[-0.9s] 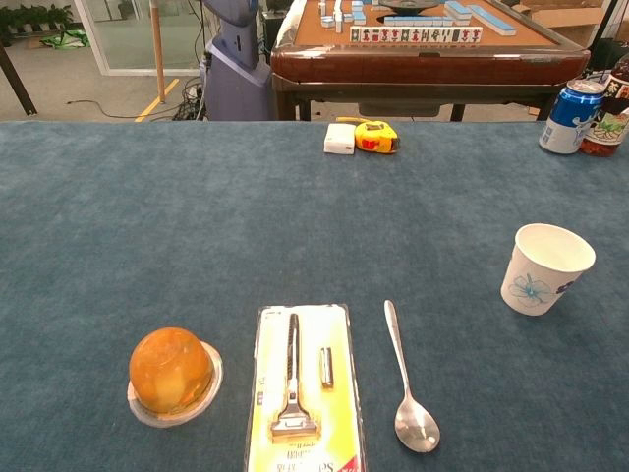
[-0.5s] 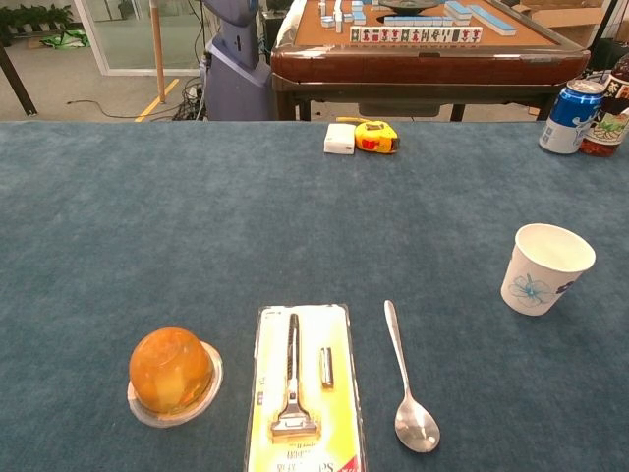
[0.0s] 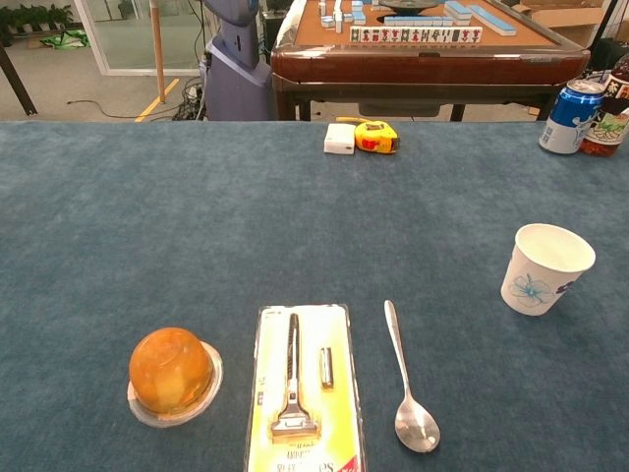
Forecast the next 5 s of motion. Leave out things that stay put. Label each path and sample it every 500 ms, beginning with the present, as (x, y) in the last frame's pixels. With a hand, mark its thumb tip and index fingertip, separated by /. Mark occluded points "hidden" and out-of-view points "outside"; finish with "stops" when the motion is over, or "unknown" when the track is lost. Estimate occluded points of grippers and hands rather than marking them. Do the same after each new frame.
white floral paper cup: (544, 268) (544, 268) (544, 268) (544, 268) (544, 268) (550, 268) (544, 259) (559, 262) (572, 265) (578, 268) (578, 268)
five-fingered robot hand: outside outside (610, 274)/(544, 195) (580, 285)/(517, 211) (564, 293)/(511, 232) (562, 290)/(529, 242) (558, 277)/(535, 227) (577, 285)/(540, 220) (601, 284)/(552, 204) (624, 282)/(564, 194) (621, 299)/(553, 223)

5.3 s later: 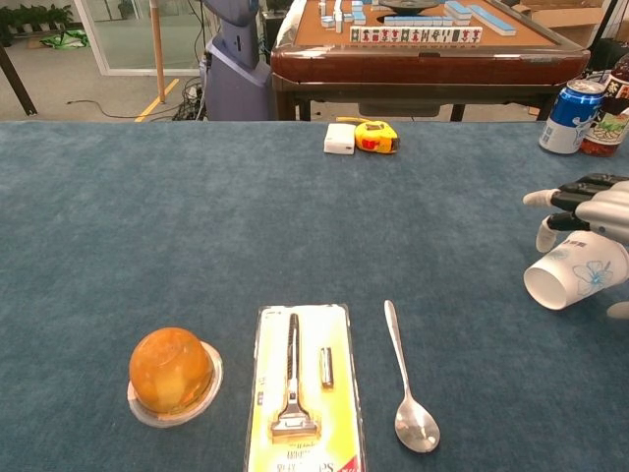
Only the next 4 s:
white floral paper cup: (578, 268) (582, 274) (570, 272) (546, 263) (538, 269) (546, 275) (556, 276) (563, 277) (563, 277)
five-fingered robot hand: (609, 312)/(542, 249) (590, 311)/(544, 263) (565, 300)/(540, 253) (544, 285)/(525, 231) (537, 289)/(521, 233) (553, 298)/(524, 229) outside outside outside

